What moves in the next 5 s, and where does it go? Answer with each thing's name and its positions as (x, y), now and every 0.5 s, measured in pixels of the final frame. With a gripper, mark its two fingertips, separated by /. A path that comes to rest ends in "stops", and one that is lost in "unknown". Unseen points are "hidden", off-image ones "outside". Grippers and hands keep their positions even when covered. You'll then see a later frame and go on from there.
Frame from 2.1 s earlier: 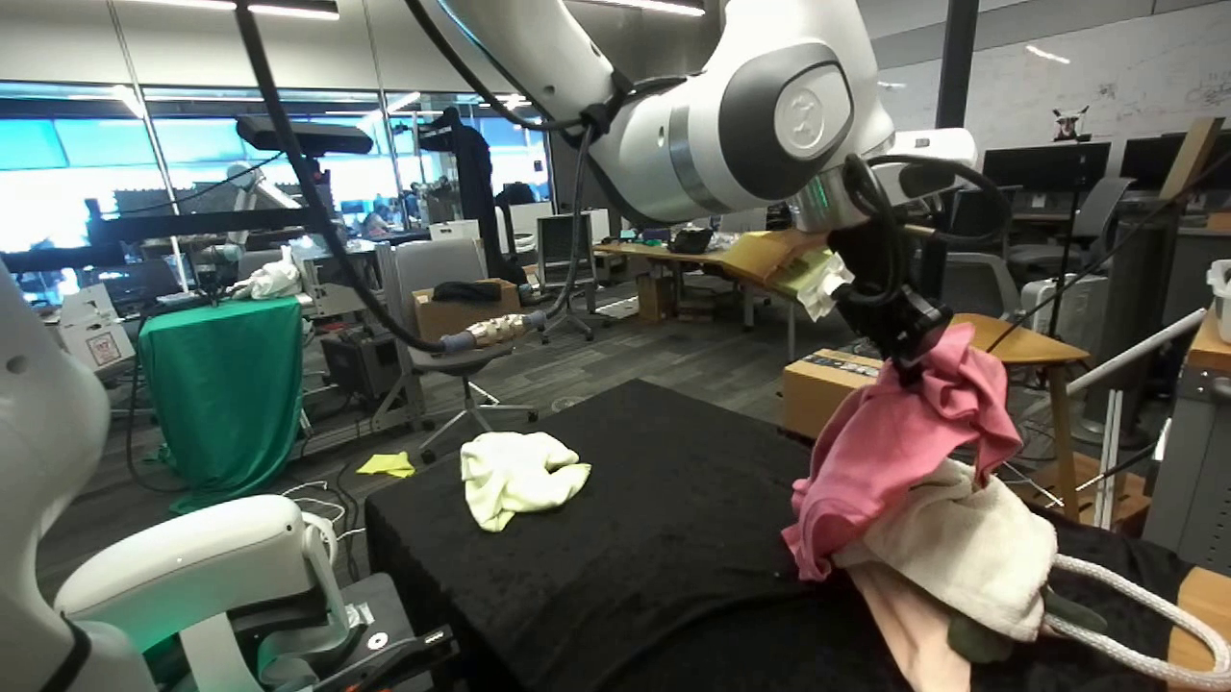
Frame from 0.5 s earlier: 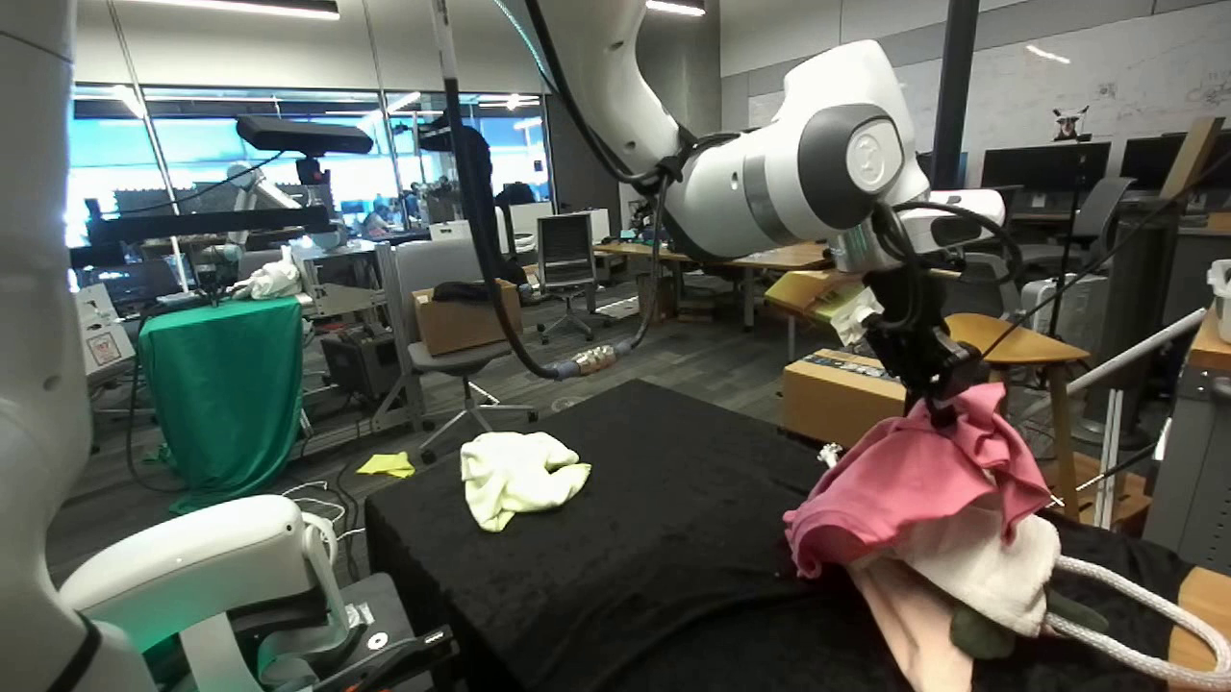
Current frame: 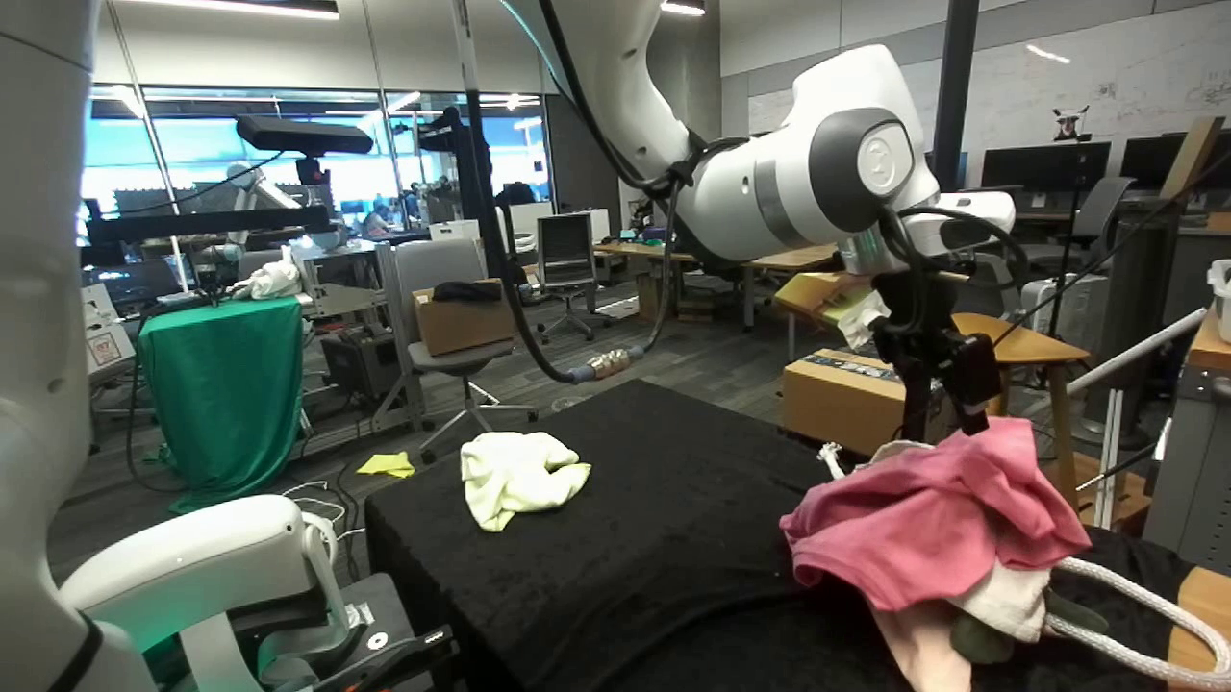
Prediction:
pink garment: (933, 515) (933, 540) stops
pale yellow cloth: (519, 477) (519, 477) (519, 477) (519, 477) (519, 477) (519, 477) (519, 477) (519, 477) (519, 476) (519, 475) (555, 464)
gripper: (978, 430)/(926, 404) (944, 399)/(882, 374) (813, 391)/(754, 373) (704, 428)/(647, 410) (627, 461)/(580, 436) (576, 478)/(534, 449) (526, 478)/(485, 448) (518, 477)/(477, 447) (513, 479)/(475, 451) (499, 471)/(484, 460) (517, 461)/(514, 460)

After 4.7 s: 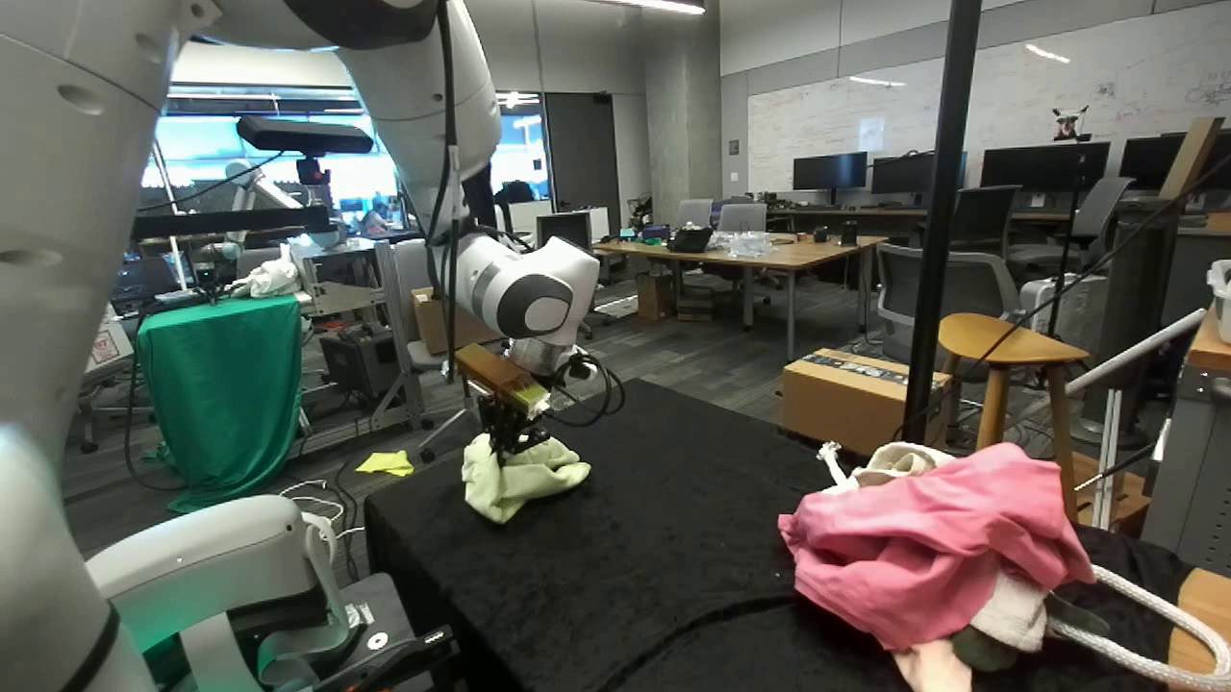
pale yellow cloth: (519, 475) (586, 455) (652, 435) (757, 417) (859, 411) (894, 421) (886, 443) (885, 449) stops
gripper: (498, 467)/(495, 464) (544, 444)/(540, 443) (630, 400)/(627, 400) (754, 361)/(750, 361) (875, 350)/(870, 350) (947, 360)/(942, 359) (994, 372)/(961, 360) (1029, 379)/(954, 351) (864, 392)/(797, 363) (751, 336)/(665, 305) (710, 258)/(602, 229)

